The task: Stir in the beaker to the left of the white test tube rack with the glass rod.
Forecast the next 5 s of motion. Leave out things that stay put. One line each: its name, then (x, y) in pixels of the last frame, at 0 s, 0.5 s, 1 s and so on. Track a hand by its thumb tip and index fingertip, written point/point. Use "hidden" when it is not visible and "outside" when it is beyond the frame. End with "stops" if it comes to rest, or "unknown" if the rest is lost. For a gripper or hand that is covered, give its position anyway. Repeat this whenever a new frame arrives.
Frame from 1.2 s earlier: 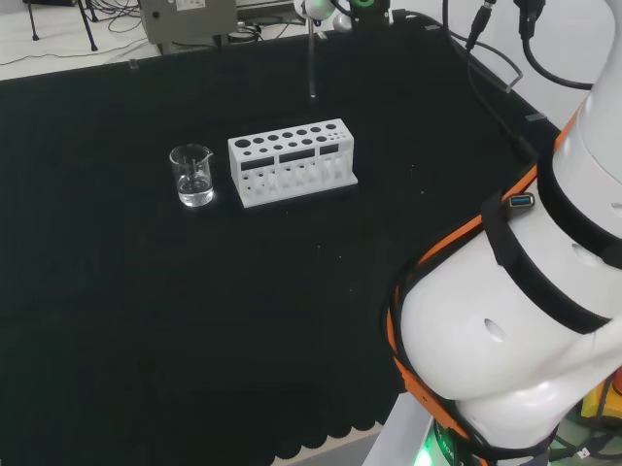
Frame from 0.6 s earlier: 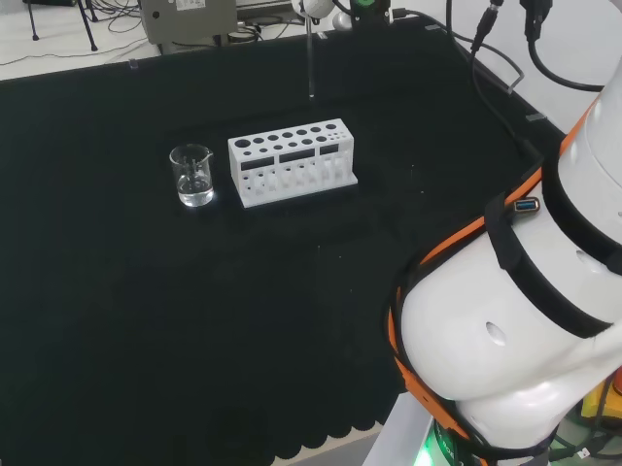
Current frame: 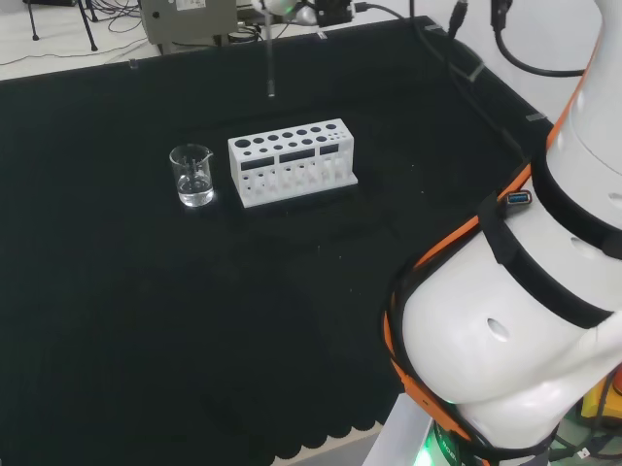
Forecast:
glass stirring rod: (269, 48) (230, 49) (204, 43) (188, 53) (185, 66) (179, 84) (183, 95) (186, 108) (190, 125) (188, 132) (181, 133)
white five-fingered robot hand: (266, 8)/(261, 1) (227, 6)/(223, 0) (202, 0)/(197, 0) (185, 7)/(179, 0) (182, 21)/(176, 14) (176, 40)/(169, 31) (179, 52)/(173, 43) (182, 65)/(176, 55) (186, 84)/(180, 74) (184, 93)/(178, 84) (176, 94)/(170, 85)

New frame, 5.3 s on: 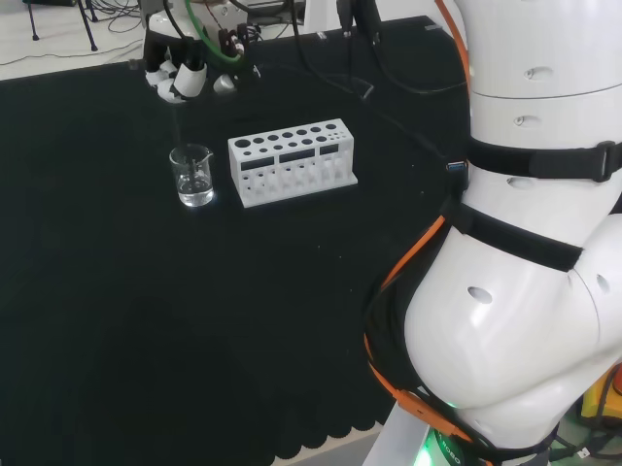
glass stirring rod: (177, 133) (194, 136) (191, 138) (180, 137) (190, 133) (185, 135) (178, 139) (179, 139) (188, 128) (190, 132) (175, 129)
white five-fingered robot hand: (171, 95)/(165, 86) (188, 97)/(182, 88) (185, 99)/(179, 90) (174, 99)/(168, 90) (185, 94)/(180, 85) (181, 97)/(175, 88) (173, 101)/(167, 92) (173, 101)/(167, 92) (183, 89)/(177, 81) (184, 93)/(179, 84) (170, 91)/(164, 81)

